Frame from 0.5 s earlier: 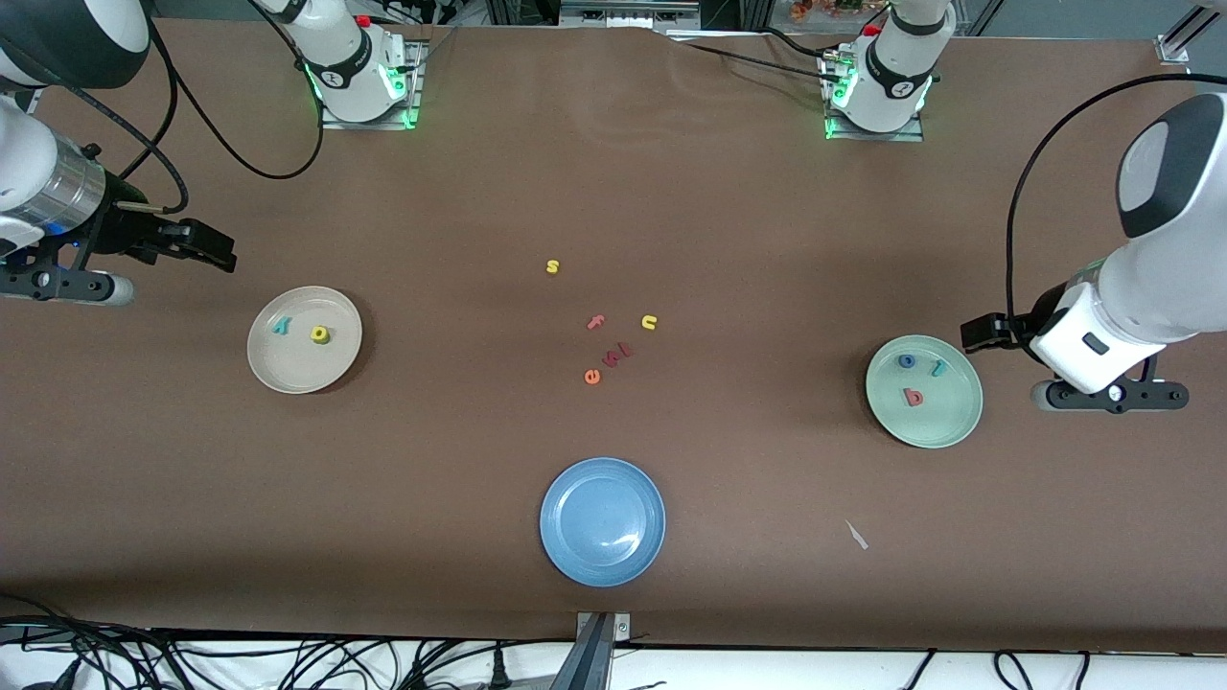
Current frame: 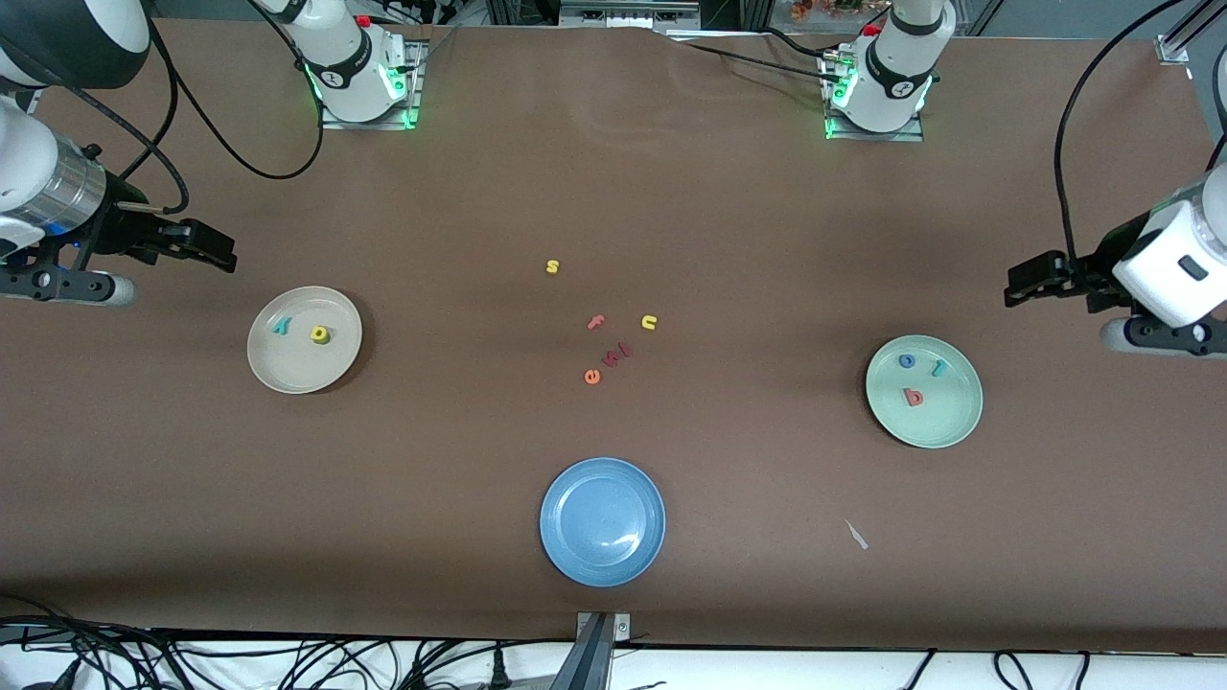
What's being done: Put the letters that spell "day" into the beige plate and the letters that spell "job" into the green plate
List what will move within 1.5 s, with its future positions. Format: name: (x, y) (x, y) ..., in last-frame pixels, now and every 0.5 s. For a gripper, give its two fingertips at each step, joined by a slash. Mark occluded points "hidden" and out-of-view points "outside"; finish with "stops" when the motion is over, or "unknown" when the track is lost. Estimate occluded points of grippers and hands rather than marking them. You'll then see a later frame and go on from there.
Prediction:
robot's left gripper: (1008, 297)/(1084, 303) (984, 279)/(1061, 286) (978, 254)/(1052, 262) (994, 253)/(1070, 259)

